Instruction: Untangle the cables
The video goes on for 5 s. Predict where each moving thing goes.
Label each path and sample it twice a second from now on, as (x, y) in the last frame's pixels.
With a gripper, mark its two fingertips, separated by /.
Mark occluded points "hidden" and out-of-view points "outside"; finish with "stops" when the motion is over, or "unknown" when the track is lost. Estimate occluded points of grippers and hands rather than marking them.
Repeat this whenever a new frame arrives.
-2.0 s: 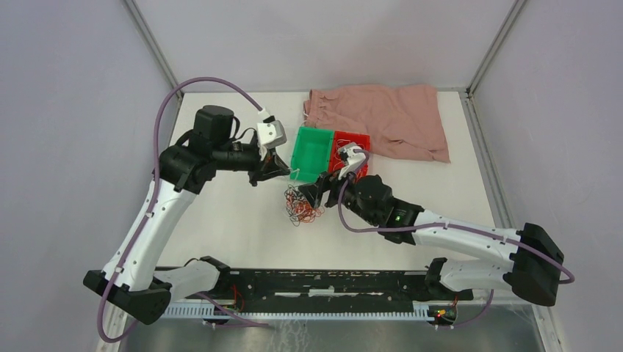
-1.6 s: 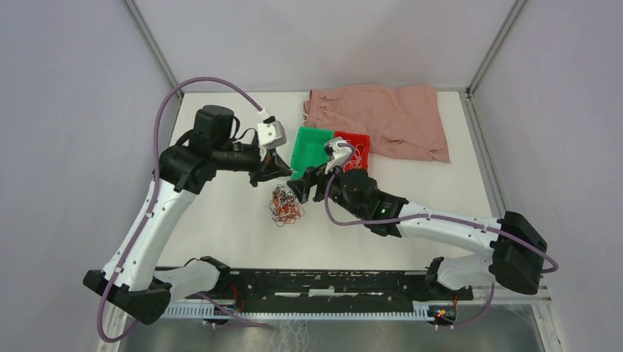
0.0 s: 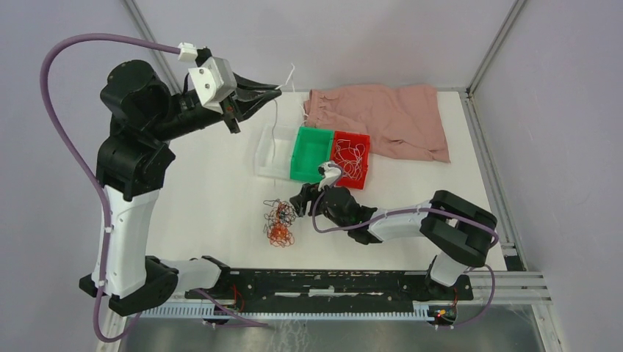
tangle of orange and black cables: (279, 223) (283, 200) (281, 201) (287, 206) (293, 211) (297, 216) (296, 223) stops
white cable: (280, 134) (287, 151) (285, 148) (265, 123) (244, 98) (240, 90) (265, 109) (278, 122) (281, 129) (290, 135) (306, 137)
orange cable: (280, 231) (284, 204) (282, 206) (288, 209) (294, 213) stops
robot's left gripper: (281, 89)/(281, 89) (287, 116)/(287, 116) (287, 115)/(287, 115) (280, 91)/(280, 91) (226, 16)/(226, 16) (224, 16)/(224, 16) (274, 79)/(274, 79) (278, 92)/(278, 92) (289, 111)/(289, 111) (293, 113)/(293, 113) (293, 121)/(293, 121)
robot's right gripper: (291, 198)/(307, 193) (287, 188)/(303, 172) (271, 177)/(286, 161) (273, 182)/(283, 175) (284, 201)/(296, 195) (279, 198)/(298, 187) (276, 171)/(296, 151) (265, 161)/(282, 142) (258, 162)/(273, 144) (260, 149)/(273, 139) (276, 135)/(278, 134)

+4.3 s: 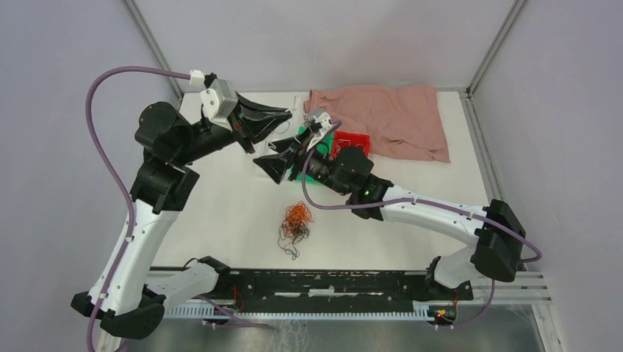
white cable: (284, 134) (301, 136) (317, 138) (335, 152) (341, 120) (349, 118) (352, 140) (347, 149) (346, 151) (346, 157) (347, 165)
robot's left gripper: (292, 112)/(292, 112) (293, 119)/(293, 119) (289, 132)/(293, 141) (286, 152)/(295, 177) (281, 150)/(291, 176) (279, 149)/(289, 174) stops
robot's right gripper: (255, 156)/(269, 143) (267, 140)/(276, 134) (308, 129)/(308, 129) (352, 144)/(352, 144) (358, 107)/(358, 107) (367, 108)/(367, 108) (369, 122)/(369, 122) (354, 140)/(354, 140) (359, 144)/(359, 144) (358, 144)/(358, 144) (352, 158)/(352, 158)

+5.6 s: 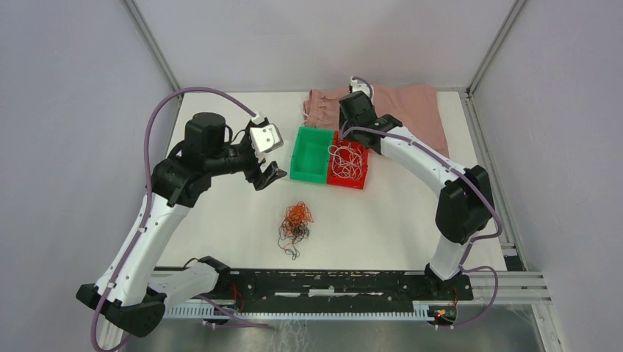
tangle of orange and black cables: (296, 227) (296, 227) (296, 227) (296, 227) (296, 227) (296, 227) (296, 227) (292, 224) (294, 213) stops
orange cable: (298, 216) (298, 216) (298, 216) (298, 216) (298, 216) (298, 216) (298, 216) (293, 214) (292, 204) stops
robot's left gripper: (276, 146)/(287, 172) (276, 147)/(286, 173) (276, 147)/(286, 173) (276, 173)/(284, 197) (284, 198)/(289, 210) (289, 203)/(293, 211) (290, 210)/(290, 210) (294, 197)/(294, 197) (293, 196)/(293, 196) (295, 190)/(295, 190) (293, 169)/(293, 169)
robot's right gripper: (345, 132)/(360, 132) (340, 150)/(341, 150) (348, 159)/(348, 159) (342, 134)/(361, 134) (351, 157)/(377, 157) (339, 171)/(359, 167) (334, 181)/(353, 176) (299, 204)/(313, 190) (289, 195)/(304, 182) (284, 188)/(299, 178) (290, 193)/(306, 186)

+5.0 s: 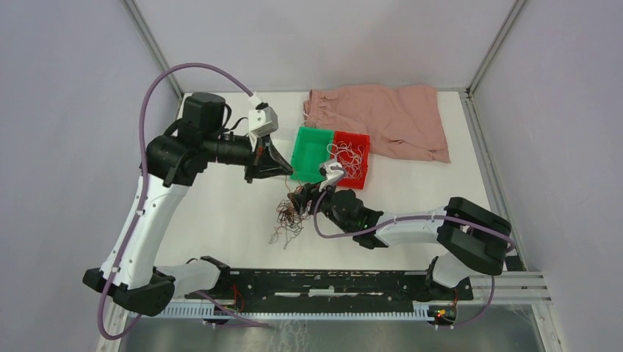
tangle of orange and black cables: (290, 215) (290, 209) (281, 206) (277, 199) (282, 204) (288, 211) (295, 217) stops
orange cable: (291, 200) (289, 176) (277, 144) (274, 144) (271, 138) (267, 131) (252, 114) (201, 100) (149, 111) (209, 109) (249, 113)
robot's left gripper: (294, 171)/(294, 171) (282, 126)/(282, 126) (258, 74)/(258, 74) (267, 92)/(267, 92) (271, 98)/(271, 98) (261, 90)/(261, 90) (213, 41)/(213, 41) outside outside (156, 23)/(156, 23) (215, 53)/(215, 53)
robot's right gripper: (289, 192)/(305, 185) (298, 200)/(313, 194) (301, 206)/(315, 202) (292, 186)/(315, 171) (265, 187)/(283, 166) (268, 197)/(283, 185) (279, 209)/(293, 201) (283, 213)/(300, 206) (283, 214)/(302, 206) (264, 187)/(284, 171) (263, 179)/(281, 161)

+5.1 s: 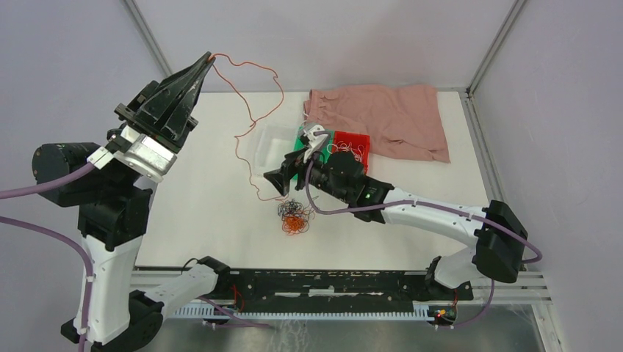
orange cable: (252, 117) (261, 95) (256, 76) (275, 60) (297, 52) (295, 68) (304, 86) (308, 103) (306, 115) (305, 121) (306, 122)
robot's left gripper: (217, 52)/(217, 52) (212, 11)/(212, 11) outside outside outside outside (303, 30)/(303, 30) (301, 49)/(301, 49) (302, 65)/(302, 65) (306, 75)/(306, 75) (309, 78)/(309, 78)
robot's right gripper: (266, 172)/(285, 155) (290, 155)/(313, 144) (295, 152)/(319, 142) (314, 150)/(335, 145) (318, 150)/(338, 146) (322, 153)/(342, 151) (334, 153)/(354, 153) (330, 157)/(347, 156) (339, 155)/(341, 155) (340, 153)/(346, 153) (343, 159)/(346, 159)

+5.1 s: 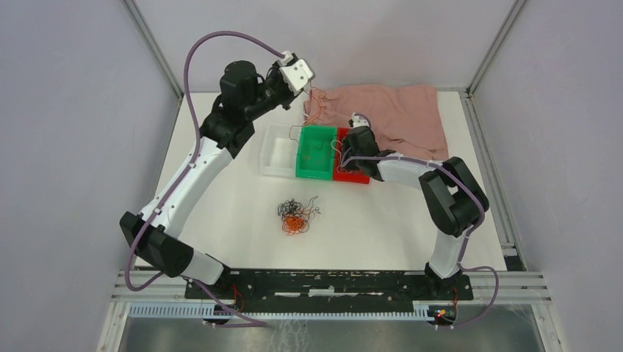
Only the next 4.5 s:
orange cable: (306, 123) (310, 115) (312, 121) (311, 135) (314, 147) (323, 158) (324, 160) (323, 160) stops
robot's left gripper: (309, 76)/(309, 76) (318, 69)/(318, 69) (314, 93)/(314, 93) (310, 103)/(310, 103) (310, 125)/(310, 125) (323, 147)/(323, 147) (320, 154)/(320, 154) (318, 158)/(319, 161) (326, 129)/(335, 151) (295, 119)/(306, 141)
robot's right gripper: (342, 161)/(345, 161) (340, 162)/(347, 163) (339, 145)/(352, 145) (331, 146)/(341, 146) (338, 145)/(340, 146) (344, 146)/(347, 147) (350, 147)/(354, 148) (354, 153)/(354, 153) (354, 149)/(359, 150) (340, 147)/(349, 148)

